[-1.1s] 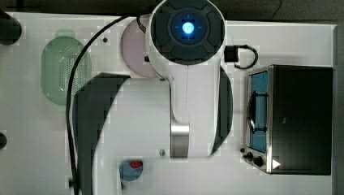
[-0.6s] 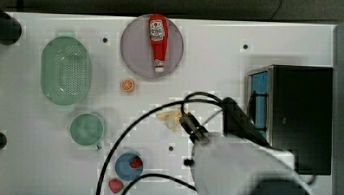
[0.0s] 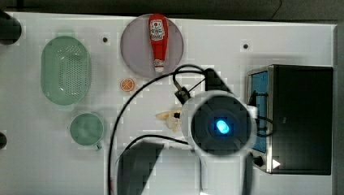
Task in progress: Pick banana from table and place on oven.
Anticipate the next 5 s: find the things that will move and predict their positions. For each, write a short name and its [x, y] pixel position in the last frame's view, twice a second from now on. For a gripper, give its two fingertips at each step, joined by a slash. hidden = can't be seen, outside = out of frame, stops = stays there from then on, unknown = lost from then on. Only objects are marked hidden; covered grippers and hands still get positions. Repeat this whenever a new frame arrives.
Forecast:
peeled toy banana: [173, 118] hidden hidden hidden [173, 118] [173, 115] hidden [222, 94] [258, 97] [296, 126] [295, 125]
gripper: [206, 127]/[186, 101] [195, 129]/[178, 109] [181, 127]/[165, 110] [180, 126]/[166, 112] [178, 120]/[172, 113] [177, 119]/[172, 113] [185, 116]/[176, 107] [237, 97]/[229, 85] [305, 118]/[296, 108] [316, 137]/[305, 128] [327, 128]/[301, 110]

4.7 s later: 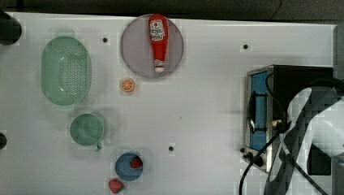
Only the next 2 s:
gripper: [321, 132]/[303, 118] [330, 122]/[303, 104] [296, 130]/[265, 105] [197, 113]/[169, 83] [175, 113]/[151, 83]

